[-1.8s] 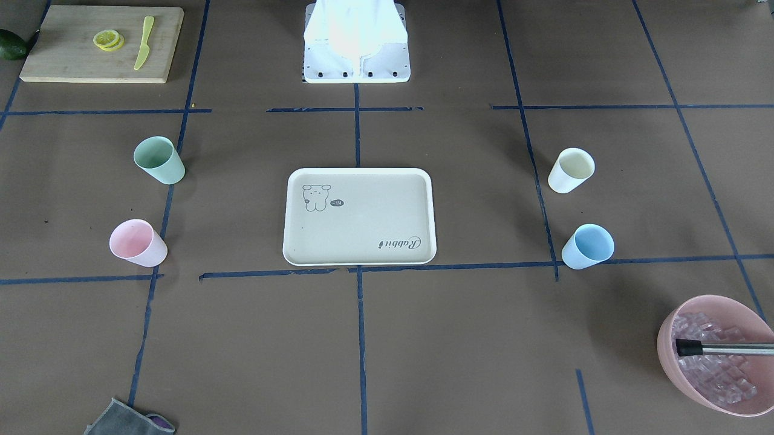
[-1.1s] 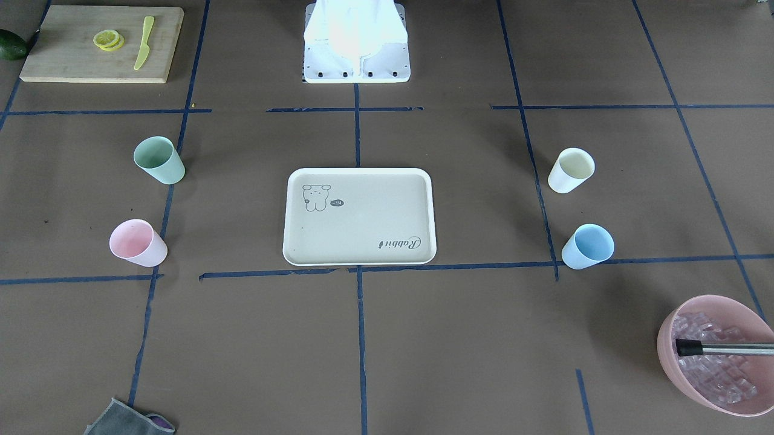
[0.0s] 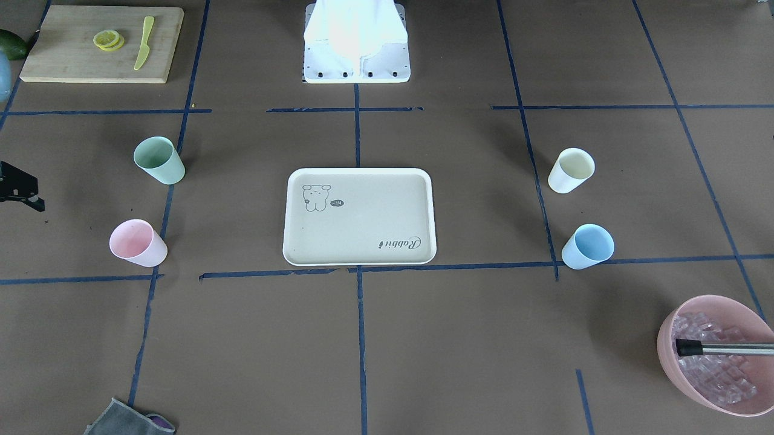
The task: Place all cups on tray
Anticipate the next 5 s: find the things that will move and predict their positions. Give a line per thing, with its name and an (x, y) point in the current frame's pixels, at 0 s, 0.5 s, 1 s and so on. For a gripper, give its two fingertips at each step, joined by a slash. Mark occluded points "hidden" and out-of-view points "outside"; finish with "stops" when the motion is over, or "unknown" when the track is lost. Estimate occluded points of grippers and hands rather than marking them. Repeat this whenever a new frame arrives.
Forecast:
pink cup: (138, 243) (138, 243) (138, 243) (138, 243) (142, 242) (185, 238) (228, 235) (267, 237) (307, 239) stops
robot's left gripper: outside outside outside outside outside/(773, 144) outside outside outside/(773, 144) outside/(773, 144) outside/(773, 144) outside/(752, 157)
robot's right gripper: (38, 206)/outside (107, 225)/(54, 243) (128, 232)/(78, 249) (138, 235)/(90, 251) (137, 245)/(111, 254) (134, 249)/(132, 249) (223, 235)/(221, 235) (283, 233)/(282, 232) (304, 238)/(293, 234) (314, 240)/(277, 230) (262, 244)/(217, 238)

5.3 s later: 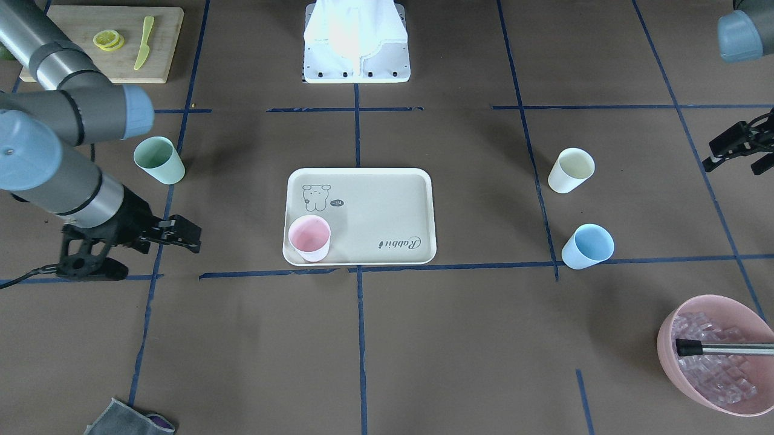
cream cup: (571, 170) (571, 170) (571, 170) (571, 170) (555, 172) (513, 175) (476, 176) (443, 176) (411, 175) stops
robot's left gripper: (754, 171)/(709, 168) (660, 178)/(619, 177) (624, 172)/(585, 173) (610, 165)/(572, 167) (581, 167)/(572, 168) (551, 174)/(549, 174) (456, 174)/(454, 174) (418, 171)/(417, 171) (440, 159)/(410, 169) (495, 136)/(454, 144) (509, 134)/(467, 140)
robot's right gripper: (201, 248)/(155, 248) (79, 242)/(29, 253) (54, 237)/(2, 250) (52, 239)/(1, 250) (54, 238)/(2, 250) (52, 238)/(1, 249) (52, 237)/(1, 249) (52, 237)/(1, 249) (54, 235)/(3, 247) (75, 208)/(25, 214) (131, 168)/(85, 166)

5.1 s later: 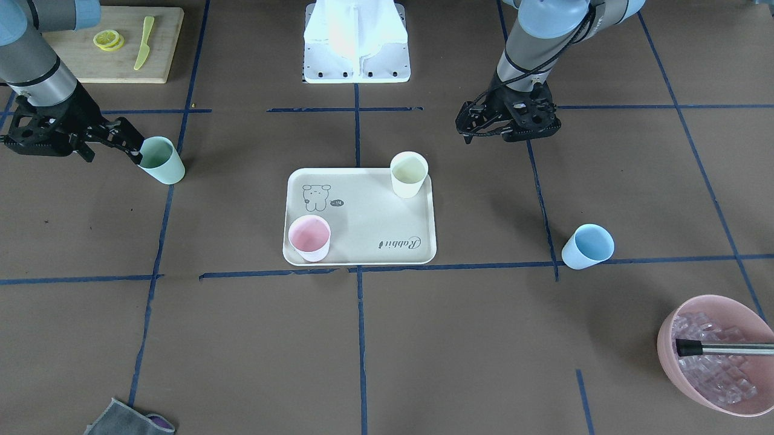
green cup: (158, 160) (164, 159) (169, 159) (184, 159) (236, 164) (288, 168) (303, 174) (304, 180) stops
robot's left gripper: (509, 134)/(467, 140) (510, 134)/(468, 140) (510, 134)/(468, 141) (510, 134)/(469, 141) (510, 134)/(469, 141) (510, 134)/(468, 140) (510, 134)/(468, 141) (510, 135)/(468, 142) (532, 145)/(490, 151) (622, 180)/(576, 184) (641, 215)/(598, 220)
robot's right gripper: (138, 162)/(93, 159) (146, 148)/(104, 148) (156, 153)/(126, 154) (166, 159)/(160, 159) (217, 159)/(216, 159) (281, 161)/(280, 160) (295, 172)/(293, 172) (301, 179)/(278, 170) (244, 178)/(201, 169) (116, 178)/(65, 179) (73, 174)/(20, 178)

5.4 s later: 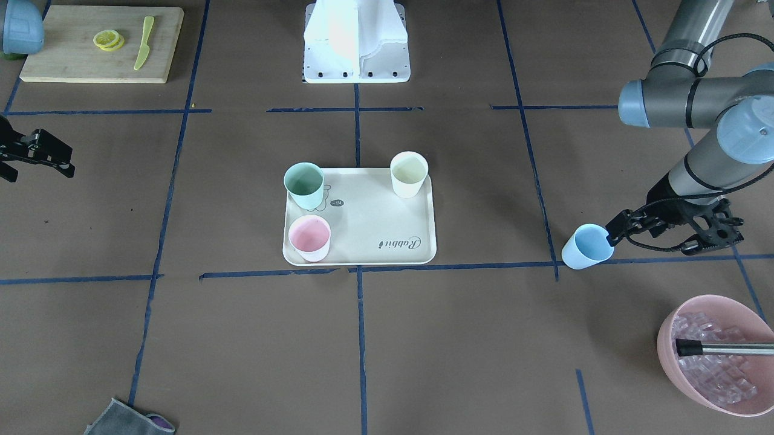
blue cup: (588, 247) (588, 247) (588, 247) (574, 250) (534, 250) (473, 237) (411, 224) stops
robot's left gripper: (650, 234)/(610, 242) (632, 236)/(596, 245) (613, 234)/(584, 242) (588, 246)/(586, 246) (540, 250)/(538, 251) (442, 225)/(440, 226) (417, 214)/(411, 217) (439, 215)/(420, 226) (524, 191)/(484, 202) (664, 180)/(616, 177) outside/(737, 146)
robot's right gripper: (71, 173)/(18, 177) (69, 172)/(17, 176) (69, 171)/(16, 175) (69, 170)/(16, 174) (68, 170)/(16, 174) (68, 170)/(16, 174) (69, 170)/(16, 174) (68, 170)/(16, 174) (48, 168)/outside outside outside

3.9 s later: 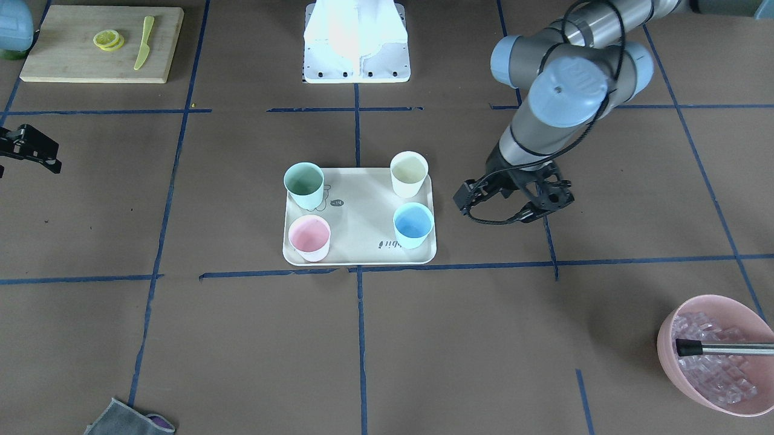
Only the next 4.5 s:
robot's left gripper: (501, 196)/(463, 210) (631, 181)/(585, 181) (770, 162)/(720, 155) outside/(759, 123) outside/(770, 115) stops
robot's right gripper: (56, 169)/(3, 173) outside outside outside outside outside stops

